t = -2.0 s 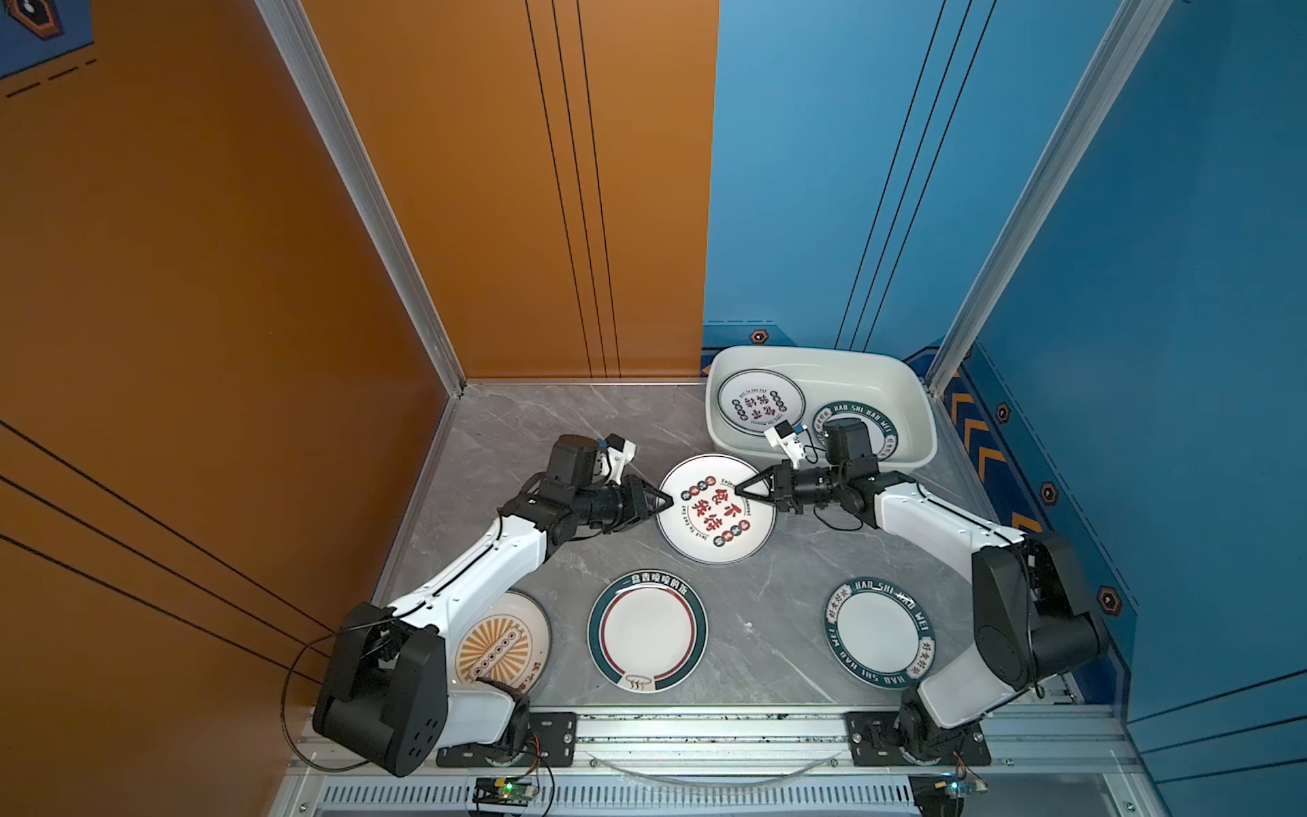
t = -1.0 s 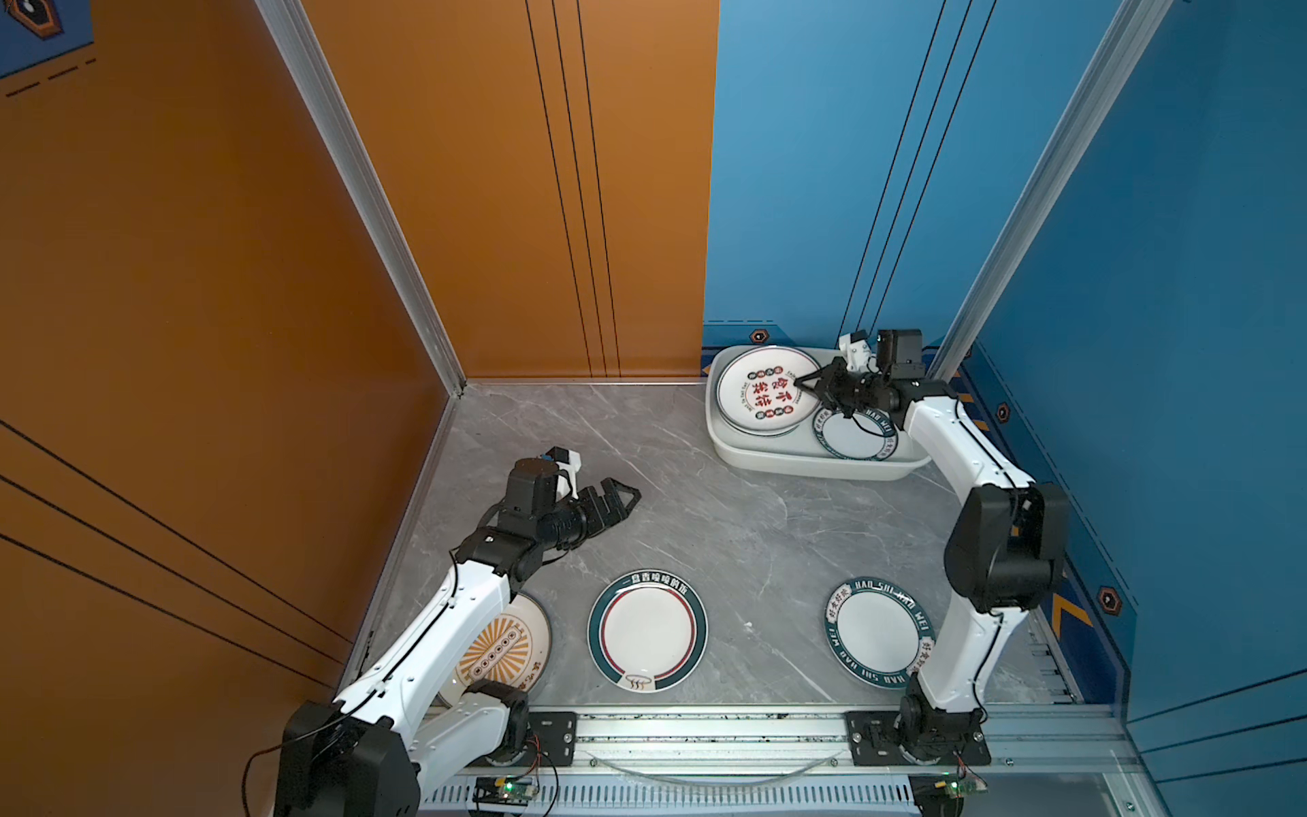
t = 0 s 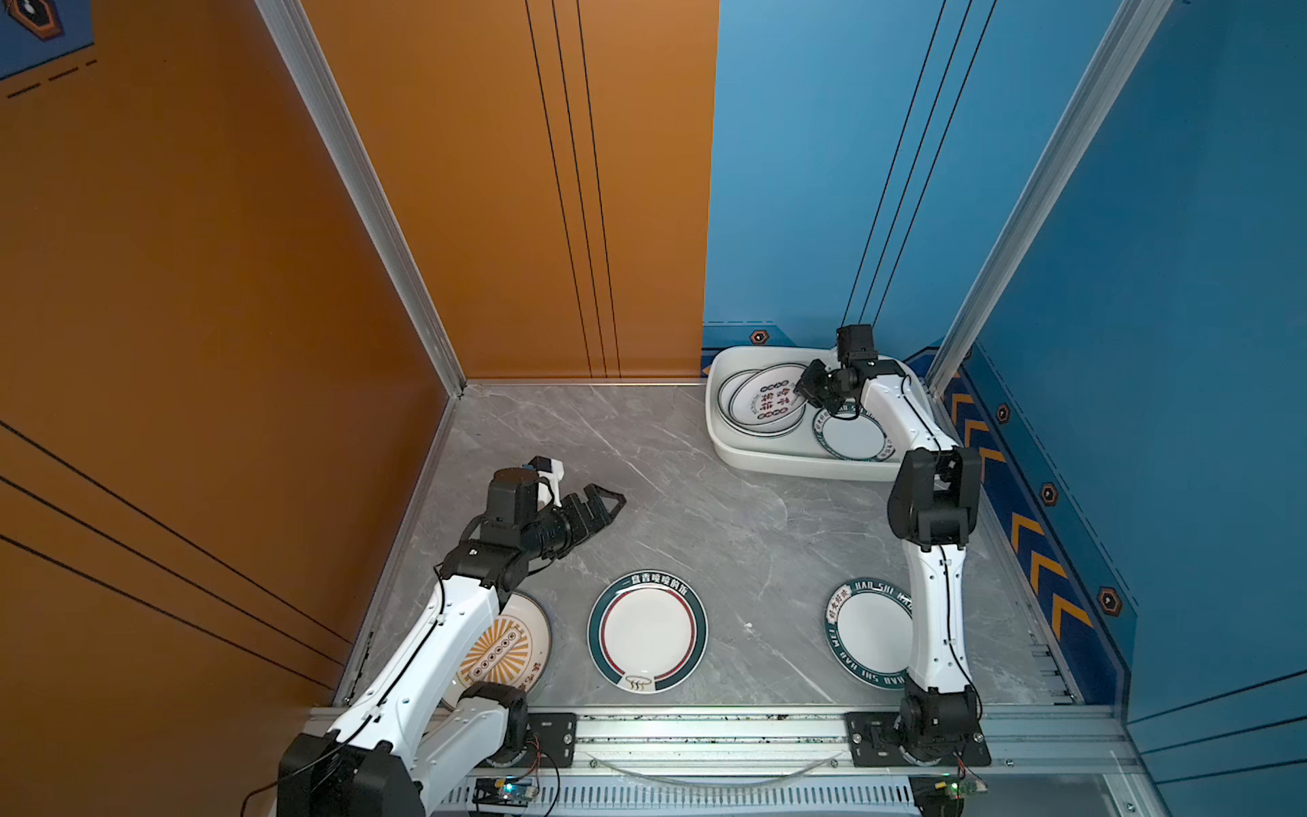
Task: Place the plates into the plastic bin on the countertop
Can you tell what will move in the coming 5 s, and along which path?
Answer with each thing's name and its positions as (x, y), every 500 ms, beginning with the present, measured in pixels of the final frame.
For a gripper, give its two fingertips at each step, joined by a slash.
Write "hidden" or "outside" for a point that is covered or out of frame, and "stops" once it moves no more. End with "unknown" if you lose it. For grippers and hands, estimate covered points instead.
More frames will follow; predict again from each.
robot's left gripper: (590, 524)/(623, 499) (588, 528)/(620, 503) (591, 529)/(623, 504) (596, 531)/(628, 508) (612, 532)/(647, 513) (713, 541)/(754, 545) (786, 591)/(826, 605) (817, 597)/(843, 605) (827, 607)/(843, 612) (836, 608)/(843, 610) (834, 601)/(837, 601)
robot's right gripper: (797, 389)/(799, 391) (793, 393)/(800, 398) (791, 398)/(806, 407) (793, 402)/(809, 411) (793, 413)/(810, 420) (845, 376)/(864, 386) (870, 449)/(889, 462) (891, 462)/(909, 477) (886, 467)/(904, 482) stops

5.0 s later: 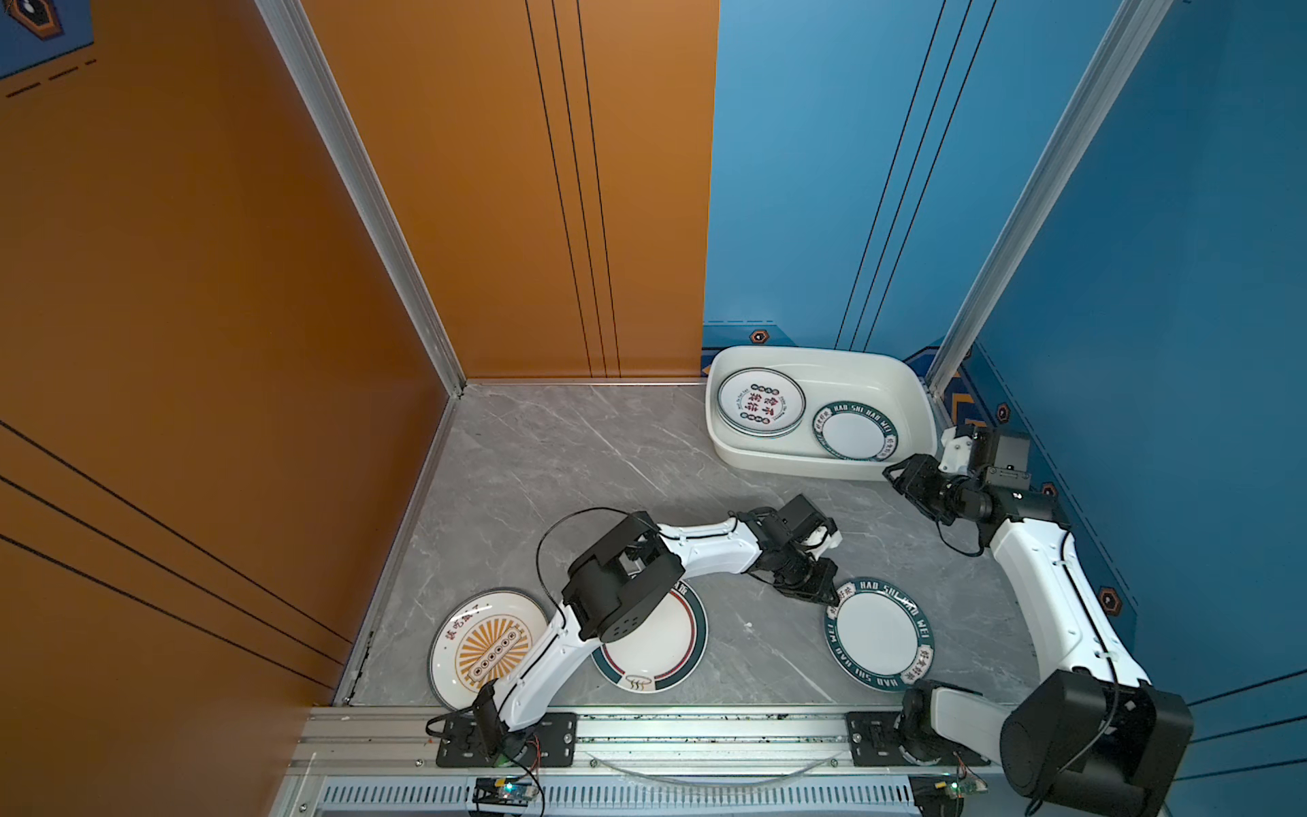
small plate with lettered green rim: (878, 633) (795, 568) (748, 527) (727, 506) (725, 502) (718, 489) (723, 469) (763, 424) (835, 390) (863, 404) (868, 423)
robot's left gripper: (834, 601)/(837, 601) (753, 548)/(755, 547) (693, 505)/(695, 504) (680, 498)/(682, 497) (677, 495)/(679, 494) (668, 492)/(674, 489) (656, 497)/(681, 485) (632, 492)/(670, 481) (593, 513)/(630, 495) stops
robot's right gripper: (885, 471)/(903, 487) (857, 450)/(879, 472) (814, 451)/(830, 469) (763, 477)/(776, 490) (741, 496)/(744, 498) (733, 481)/(734, 482) (740, 461)/(742, 463) (785, 422)/(787, 424) (857, 386)/(860, 388) (884, 403)/(887, 405) (886, 423)/(889, 426)

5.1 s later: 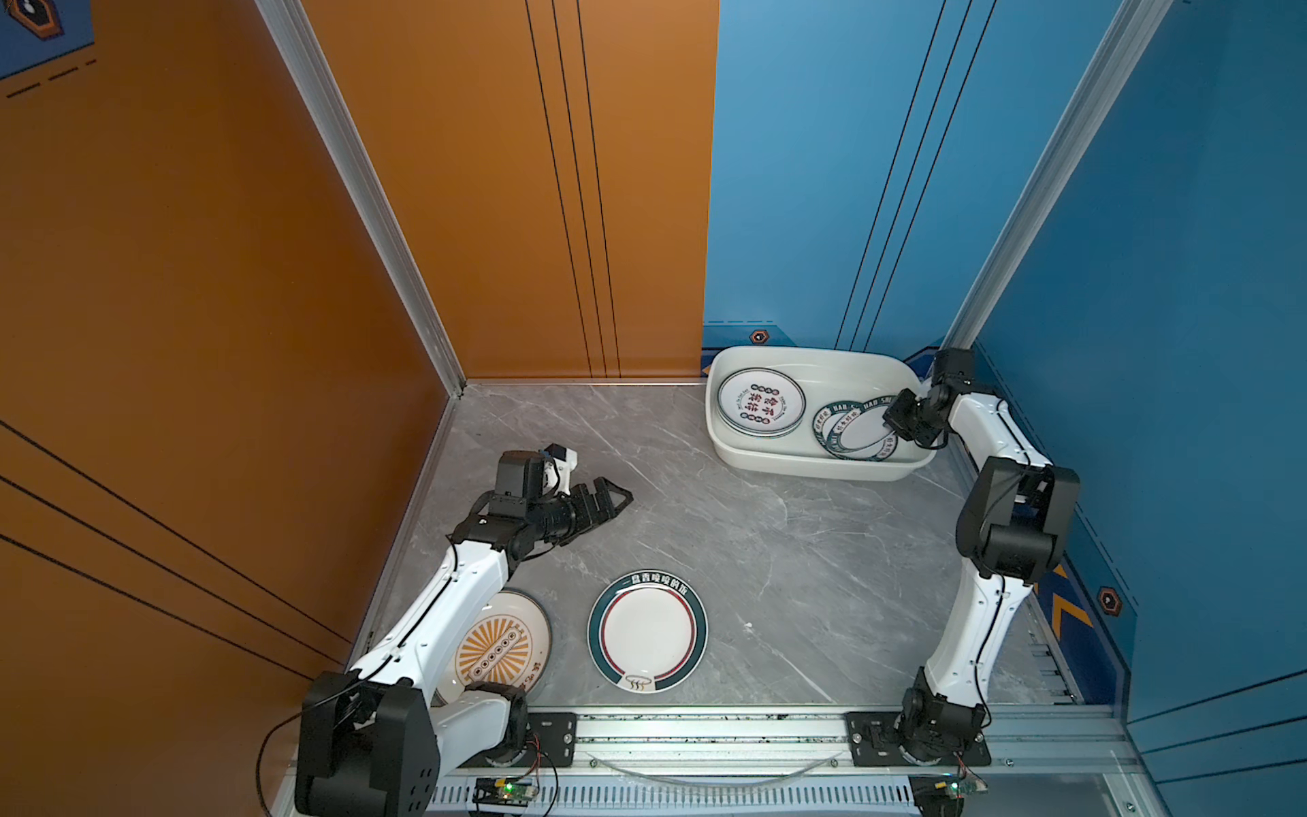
robot's right gripper: (887, 424)/(890, 426) (886, 435)/(893, 442) (881, 435)/(895, 449) (882, 435)/(899, 449) (888, 435)/(906, 449) (848, 375)/(868, 387) (735, 539)/(754, 541) (709, 584)/(726, 583) (696, 602)/(709, 602) (688, 614)/(697, 614) (689, 615)/(691, 615)

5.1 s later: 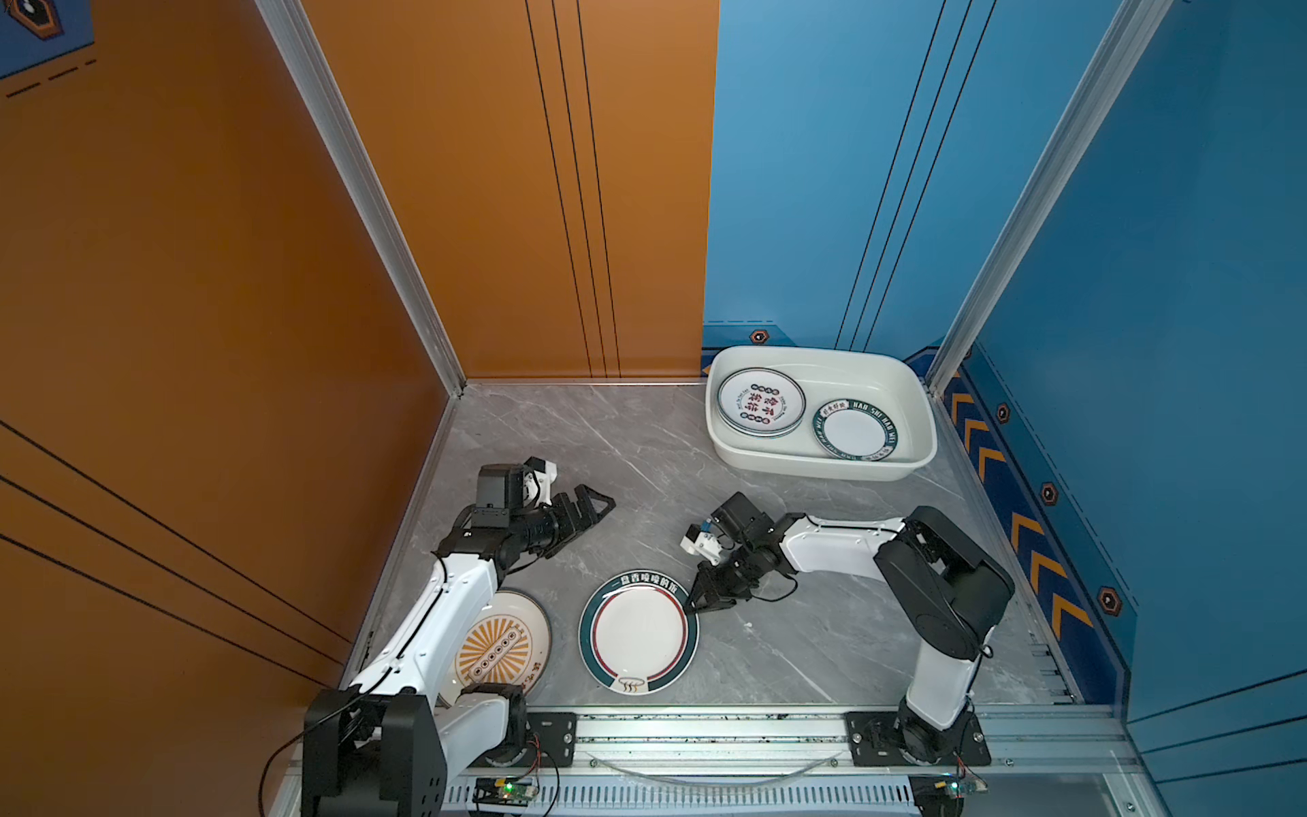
plate with green and red rim: (637, 631) (641, 617) (672, 551) (692, 517) (703, 511) (707, 511) (712, 511) (717, 502) (723, 479) (751, 428) (779, 399)
robot's left gripper: (580, 528)/(613, 503) (581, 528)/(613, 503) (589, 539)/(621, 516) (631, 543)/(653, 527) (671, 524)/(678, 519) (679, 518)/(682, 516) (686, 518)/(688, 516) (691, 513)/(694, 511) (692, 525)/(713, 514) (659, 513)/(688, 500) (624, 518)/(652, 501)
robot's right gripper: (686, 612)/(688, 612) (689, 600)/(690, 600) (719, 546)/(721, 547) (742, 517)/(743, 518) (751, 514)/(752, 515) (753, 516)/(755, 518) (744, 510)/(752, 517) (744, 505)/(745, 507) (749, 490)/(750, 492) (781, 432)/(783, 434) (803, 401)/(804, 403)

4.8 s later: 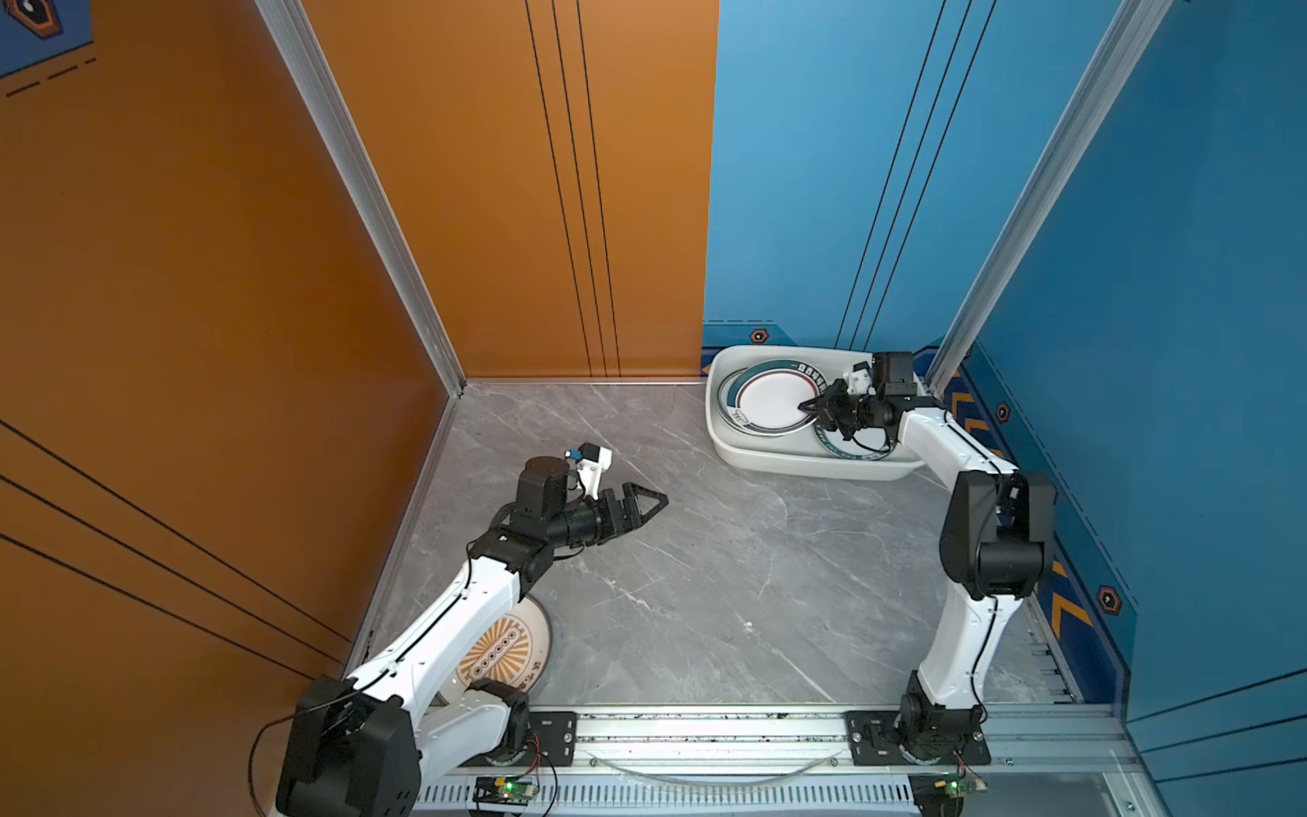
robot's left gripper: (637, 515)/(666, 501) (613, 520)/(641, 503) (606, 527)/(632, 509) (605, 532)/(632, 514) (603, 535)/(630, 516) (597, 534)/(623, 514) (536, 498)/(559, 469) (498, 499)/(519, 464) stops
robot's right gripper: (800, 408)/(802, 410) (802, 400)/(803, 402) (800, 407)/(802, 409) (793, 409)/(805, 422) (786, 399)/(803, 410) (793, 407)/(810, 416) (747, 404)/(764, 412) (611, 560)/(628, 561) (550, 624)/(569, 624) (538, 629)/(548, 629) (550, 623)/(552, 623)

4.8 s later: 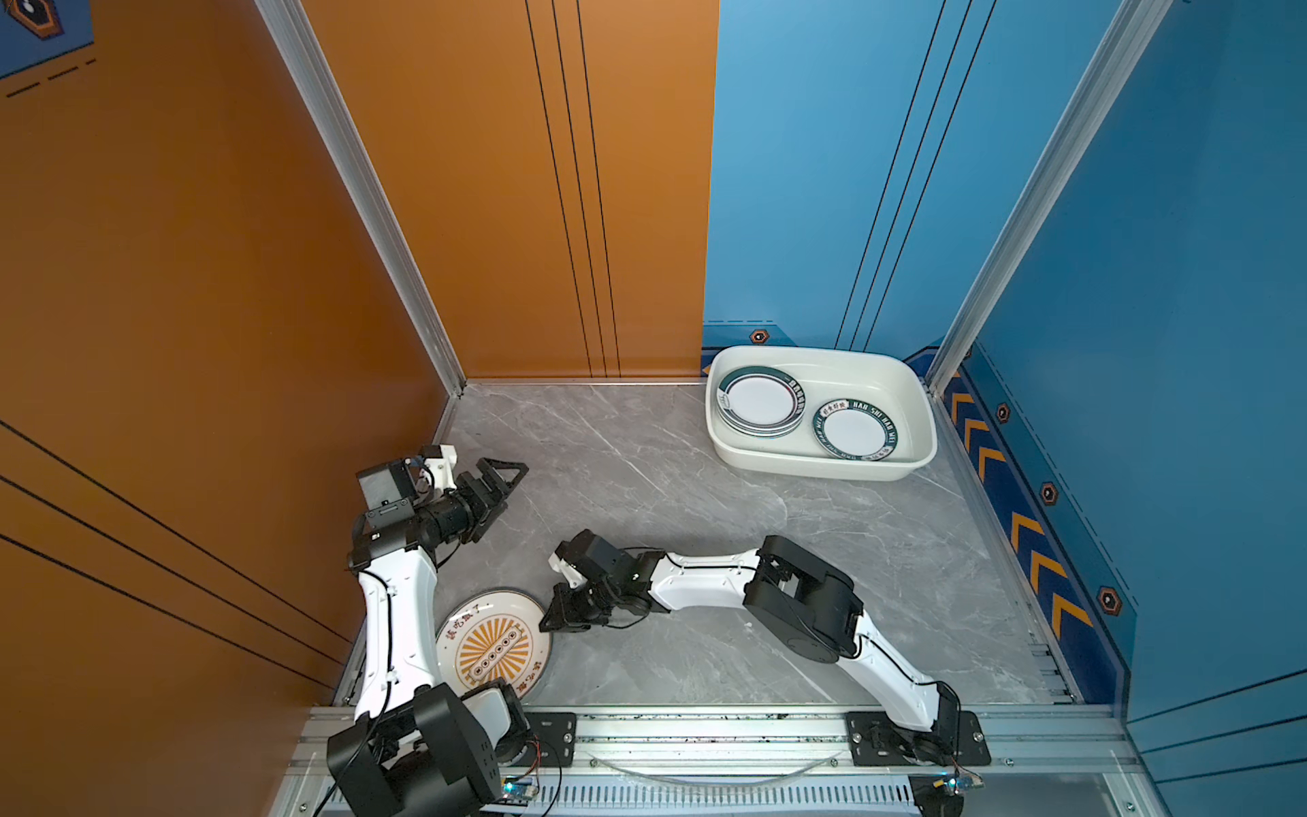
plate with orange sunburst: (490, 650) (544, 613) (617, 566) (687, 524) (714, 512) (715, 511) (717, 509) (723, 509) (725, 511) (746, 477) (770, 424)
robot's left gripper: (504, 502)/(525, 468) (508, 505)/(529, 472) (525, 510)/(547, 478) (594, 525)/(617, 504) (663, 522)/(677, 512) (685, 512)/(689, 509) (688, 507)/(691, 506) (697, 508)/(700, 506) (697, 507)/(701, 504) (689, 513)/(717, 502) (665, 521)/(698, 513)
robot's right gripper: (543, 627)/(546, 628) (582, 595)/(585, 595) (658, 559)/(660, 559) (756, 517)/(758, 517) (763, 519)/(764, 520) (762, 515)/(764, 517) (758, 511)/(765, 518) (748, 506)/(754, 513) (749, 505)/(751, 507) (767, 484)/(768, 486) (803, 415)/(805, 418)

